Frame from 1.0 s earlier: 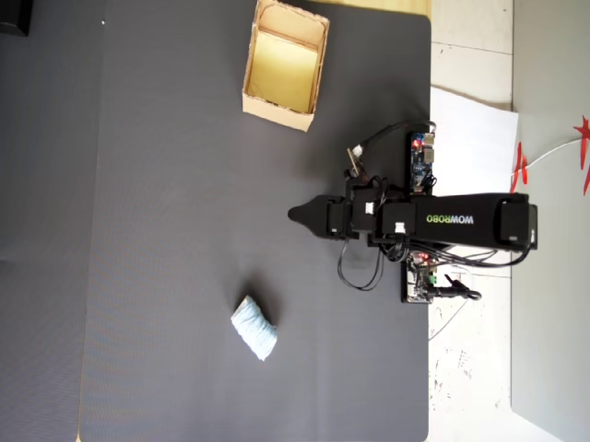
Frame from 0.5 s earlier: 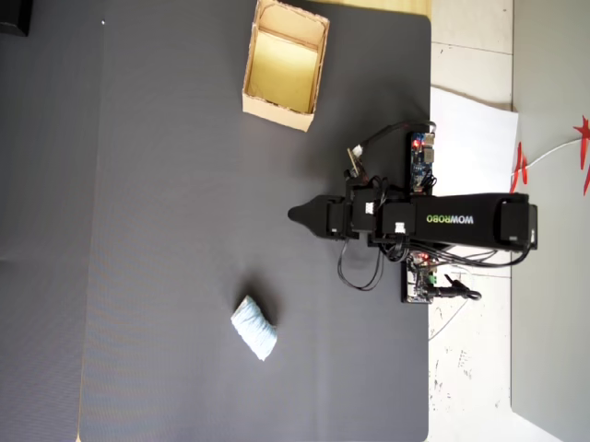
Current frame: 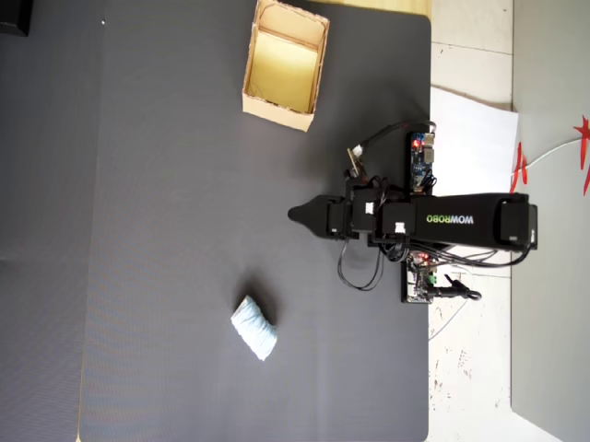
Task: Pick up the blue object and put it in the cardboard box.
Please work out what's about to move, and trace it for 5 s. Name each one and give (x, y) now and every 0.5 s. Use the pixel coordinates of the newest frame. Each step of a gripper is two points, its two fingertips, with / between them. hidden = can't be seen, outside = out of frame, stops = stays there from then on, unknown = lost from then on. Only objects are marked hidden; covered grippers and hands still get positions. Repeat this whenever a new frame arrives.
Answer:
light blue string spool: (254, 328) (254, 328) (254, 328) (254, 328) (254, 328) (254, 328) (254, 328) (254, 328) (257, 328) (262, 288) (279, 229)
black robot gripper: (289, 214)/(294, 215) (289, 214)/(294, 215) (289, 214)/(294, 215) (292, 241)/(298, 240) (297, 275)/(302, 273) (294, 303)/(302, 297) (268, 331)/(285, 319) (242, 345)/(273, 323) (245, 335)/(269, 321) (250, 293)/(271, 285) (267, 227)/(287, 229)

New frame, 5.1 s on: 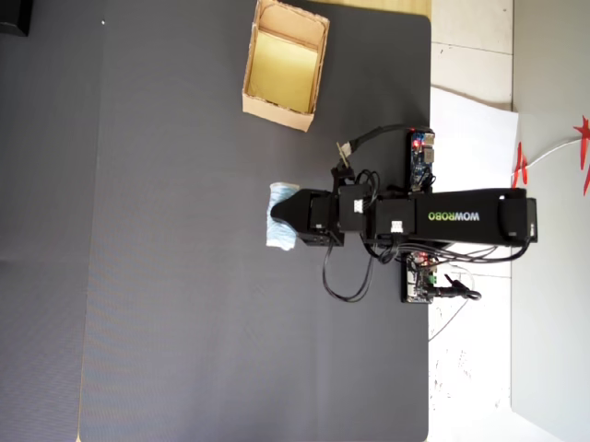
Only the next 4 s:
light blue string spool: (283, 216) (276, 108) (277, 64) (280, 44) stops
black robot gripper: (271, 213)/(290, 217) (271, 91)/(282, 127) (279, 36)/(278, 87) (265, 74)/(275, 102) (277, 192)/(284, 195) (287, 218)/(292, 219) stops

